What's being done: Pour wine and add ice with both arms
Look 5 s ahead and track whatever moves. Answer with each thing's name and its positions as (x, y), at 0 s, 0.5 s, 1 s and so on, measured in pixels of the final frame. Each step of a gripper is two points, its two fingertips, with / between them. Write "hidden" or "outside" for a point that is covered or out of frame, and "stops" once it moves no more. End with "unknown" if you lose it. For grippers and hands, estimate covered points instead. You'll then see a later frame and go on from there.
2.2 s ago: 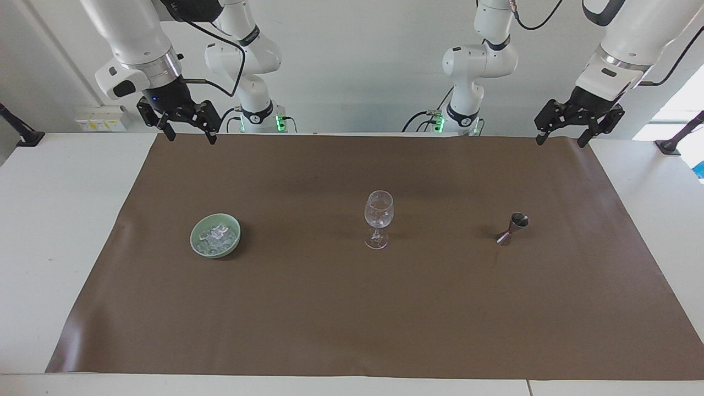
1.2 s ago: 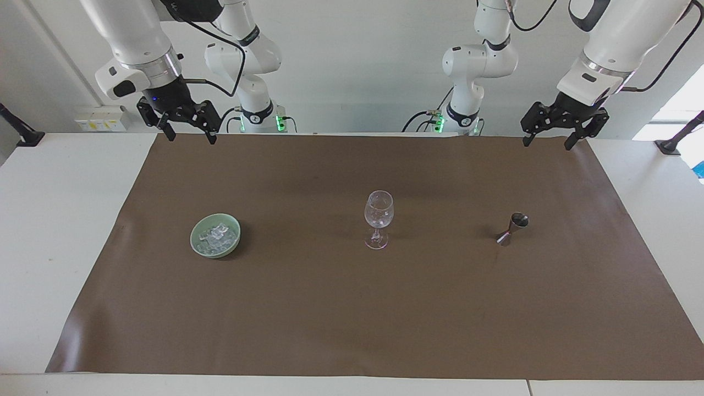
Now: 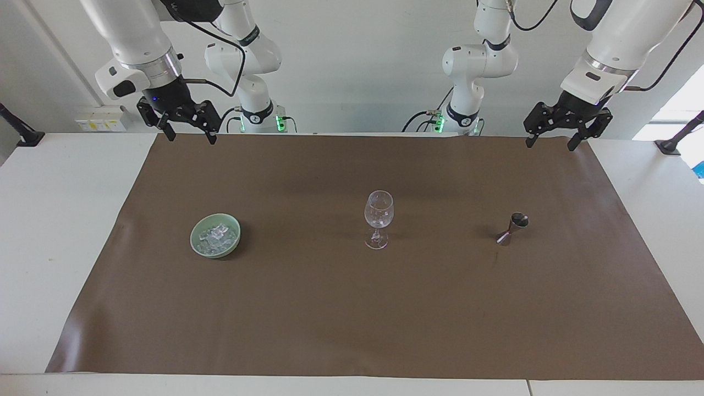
robot's left gripper: (531, 145)/(570, 148) (531, 145)/(569, 148) (530, 144)/(568, 147) (529, 144)/(568, 147) (529, 144)/(568, 147) (529, 144)/(568, 146) (533, 139)/(572, 141) (537, 142)/(576, 145) (543, 162)/(581, 164) (543, 173)/(578, 174) (538, 192)/(570, 191)

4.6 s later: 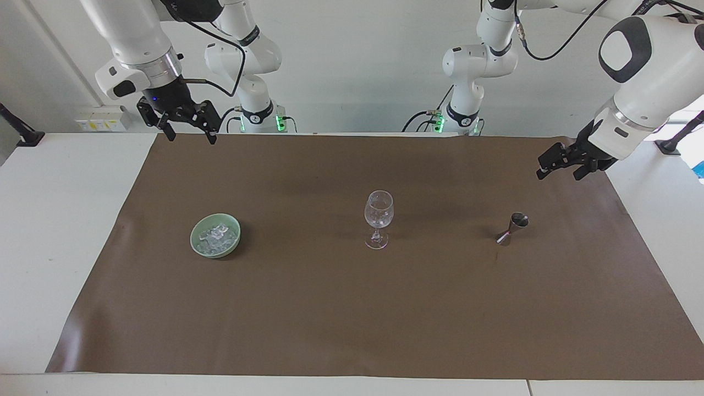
robot's left gripper: (541, 176)/(576, 177) (536, 195)/(568, 194) (537, 212)/(566, 208) (542, 227)/(563, 218) (546, 234)/(558, 219) (553, 240)/(557, 222) (556, 246)/(549, 222) (552, 245)/(539, 220) (541, 245)/(525, 220) (537, 245)/(519, 221) (529, 244)/(511, 220)

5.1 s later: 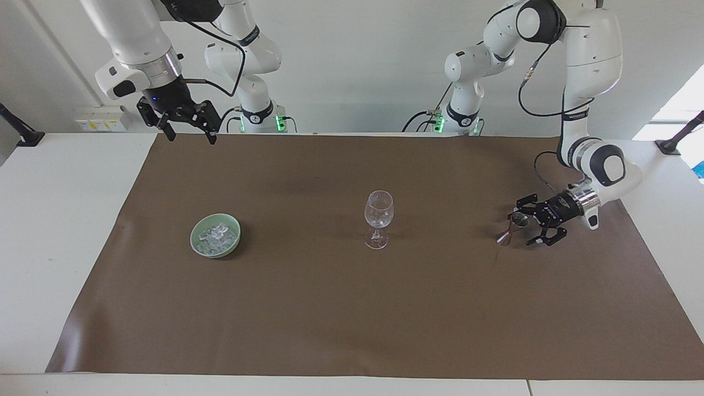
robot's left gripper: (528, 244)/(510, 220) (523, 243)/(505, 220) (522, 242)/(503, 219) (521, 240)/(501, 218) (523, 242)/(502, 220) (523, 242)/(501, 221) (520, 244)/(499, 223) (516, 243)/(496, 223) (517, 243)/(498, 225) (512, 240)/(504, 232) (515, 240)/(510, 235)

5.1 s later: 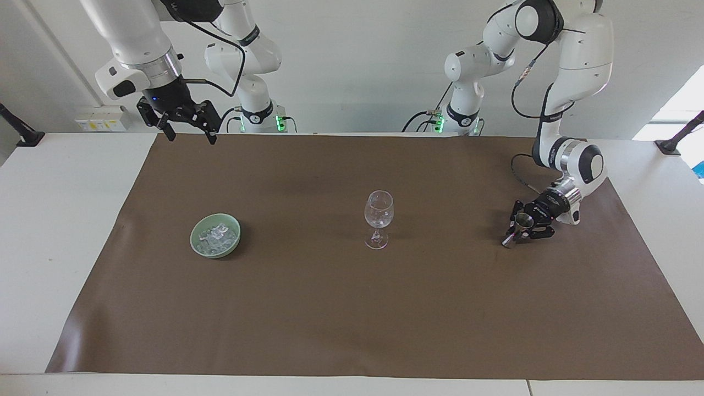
metal jigger: (517, 229) (517, 229) (514, 229) (511, 229) (499, 231) (488, 232) (471, 231) (457, 226) (441, 218) (428, 211) (420, 209)
robot's left gripper: (515, 240)/(510, 235) (514, 240)/(509, 234) (511, 240)/(505, 234) (508, 240)/(502, 234) (495, 243)/(489, 237) (485, 244)/(480, 238) (467, 245)/(461, 239) (455, 240)/(448, 234) (440, 233)/(433, 227) (428, 225)/(421, 220) (421, 223)/(416, 218)

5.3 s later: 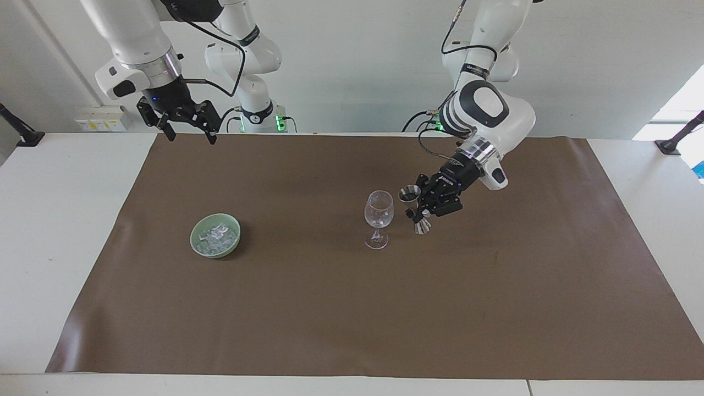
metal jigger: (415, 208) (407, 206) (403, 206) (401, 206) (400, 207) (403, 208) (400, 205) (399, 205) (400, 205) (398, 202) (396, 200)
robot's left gripper: (415, 221)/(409, 217) (404, 218)/(400, 214) (401, 217)/(398, 214) (399, 217)/(397, 214) (398, 216)/(397, 215) (400, 217)/(400, 217) (395, 215)/(395, 215) (397, 215)/(398, 216) (399, 214)/(401, 215) (395, 211)/(397, 212) (393, 209)/(396, 210)

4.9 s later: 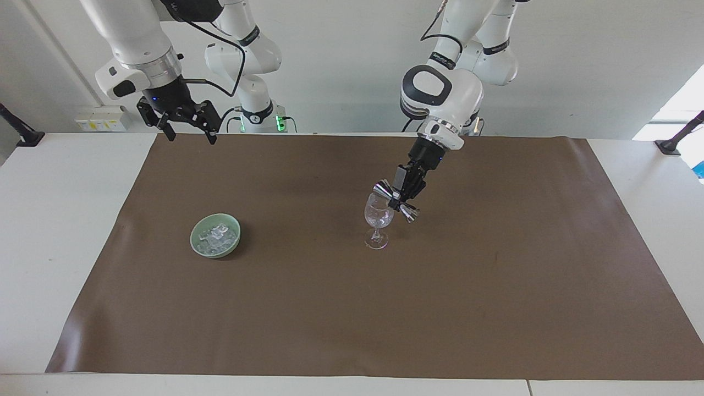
metal jigger: (396, 200) (396, 199) (396, 198) (398, 199) (409, 206) (424, 213) (436, 218) (452, 223) (479, 229) (497, 228) (512, 225)
robot's left gripper: (393, 209)/(396, 210) (394, 207)/(397, 209) (394, 207)/(398, 209) (395, 208)/(397, 209) (404, 214)/(404, 214) (426, 224)/(423, 222) (439, 230)/(433, 227) (455, 237)/(448, 233) (485, 244)/(476, 240) (494, 244)/(486, 239) (515, 238)/(508, 232)

